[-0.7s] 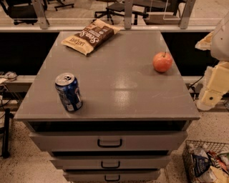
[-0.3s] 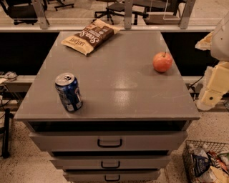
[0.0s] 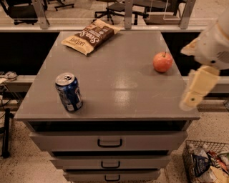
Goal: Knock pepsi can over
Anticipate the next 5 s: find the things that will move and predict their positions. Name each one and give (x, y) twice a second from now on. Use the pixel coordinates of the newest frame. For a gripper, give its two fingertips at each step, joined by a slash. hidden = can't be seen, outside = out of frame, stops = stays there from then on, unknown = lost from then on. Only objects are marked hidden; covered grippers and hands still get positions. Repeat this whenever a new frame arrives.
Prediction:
blue Pepsi can: (69, 92) (69, 92) (69, 92) (69, 92) (69, 92) (69, 90) (75, 78) (82, 63) (94, 62) (106, 66) (110, 70)
robot gripper: (184, 107)/(182, 51) (137, 108)/(139, 61) (105, 109)/(111, 66) (81, 109)/(90, 70) (57, 109)/(69, 74) (51, 99)/(59, 80) (59, 84)/(64, 71) (69, 70)/(73, 58) (84, 71)/(87, 60) (99, 78)/(100, 65) (103, 82)/(104, 69)

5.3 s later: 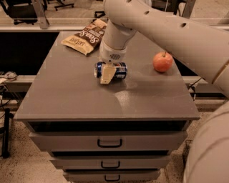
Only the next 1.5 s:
blue Pepsi can: (111, 71) (111, 71) (107, 73) (107, 73)
robot gripper: (104, 83)/(104, 70) (107, 84)/(105, 62) (113, 83)/(107, 47) (136, 73)/(134, 38)

